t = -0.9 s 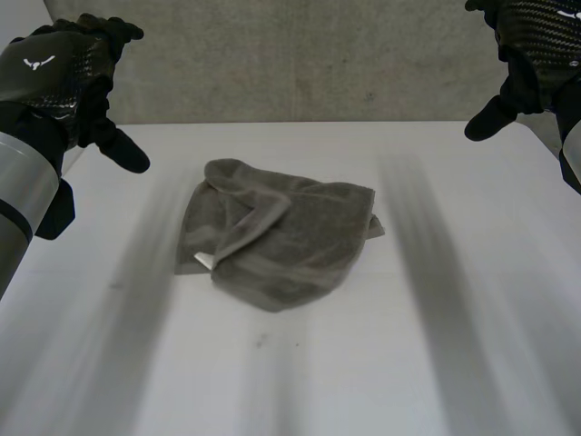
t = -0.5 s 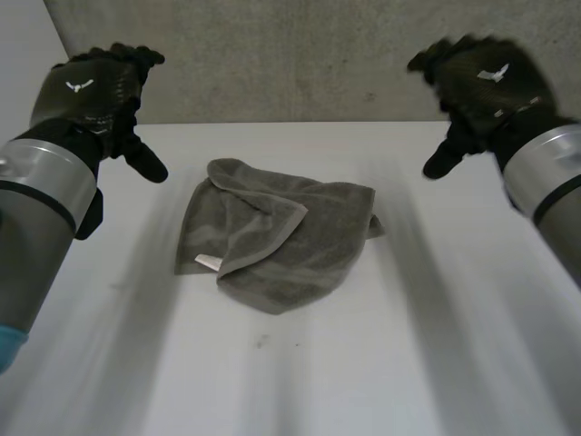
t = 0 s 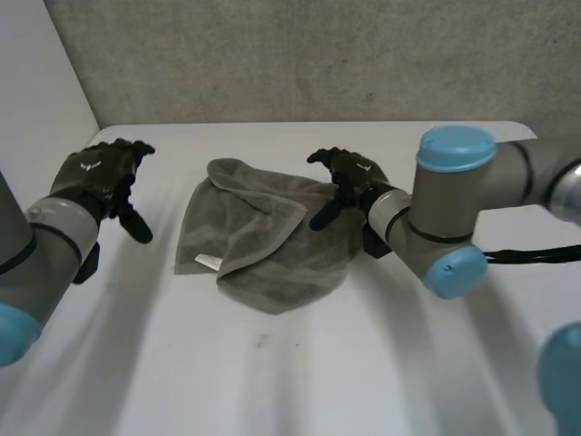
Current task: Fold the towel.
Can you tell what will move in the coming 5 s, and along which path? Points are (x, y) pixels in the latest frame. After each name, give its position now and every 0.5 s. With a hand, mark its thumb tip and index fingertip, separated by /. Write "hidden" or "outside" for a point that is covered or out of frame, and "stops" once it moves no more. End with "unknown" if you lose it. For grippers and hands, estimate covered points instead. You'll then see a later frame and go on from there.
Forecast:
gray towel: (277, 232) (277, 232) (278, 231) (304, 215) (330, 199) (323, 187) (308, 177) (303, 152) (304, 119) (291, 132) (301, 260)
left hand: (148, 239)/(153, 151) (129, 262)/(133, 171) (130, 254)/(133, 163) (157, 253)/(164, 165) (185, 252)/(195, 167) (153, 188)/(163, 127) (106, 107)/(115, 78) (94, 77)/(103, 59) (105, 80)/(113, 61) (137, 144)/(143, 126) (133, 295)/(143, 282)
right hand: (313, 226)/(308, 161) (279, 228)/(278, 195) (292, 184)/(288, 163) (333, 121)/(324, 103) (373, 57)/(360, 43) (433, 55)/(421, 40) (499, 68)/(488, 52) (514, 74)/(505, 57) (497, 76)/(489, 57) (459, 142)/(451, 122) (468, 326)/(459, 314)

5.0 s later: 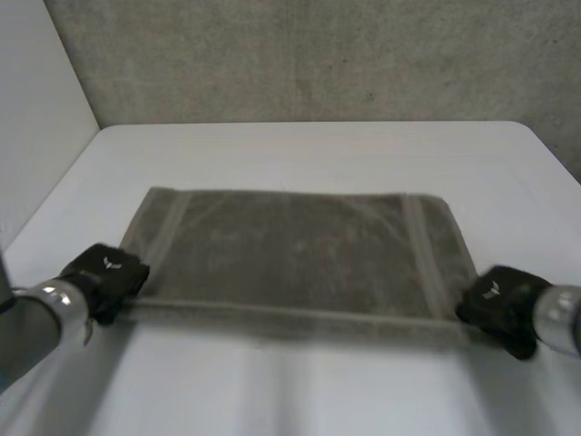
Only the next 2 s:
gray towel: (301, 260) (306, 275) (306, 268) (305, 260) (305, 255)
left hand: (133, 295)/(143, 282) (139, 223)/(149, 204) (141, 217)/(156, 188) (142, 211)/(164, 171) (143, 207)/(168, 161)
right hand: (468, 326)/(459, 314) (477, 249)/(463, 236) (480, 266)/(459, 231) (484, 282)/(455, 226) (487, 292)/(452, 223)

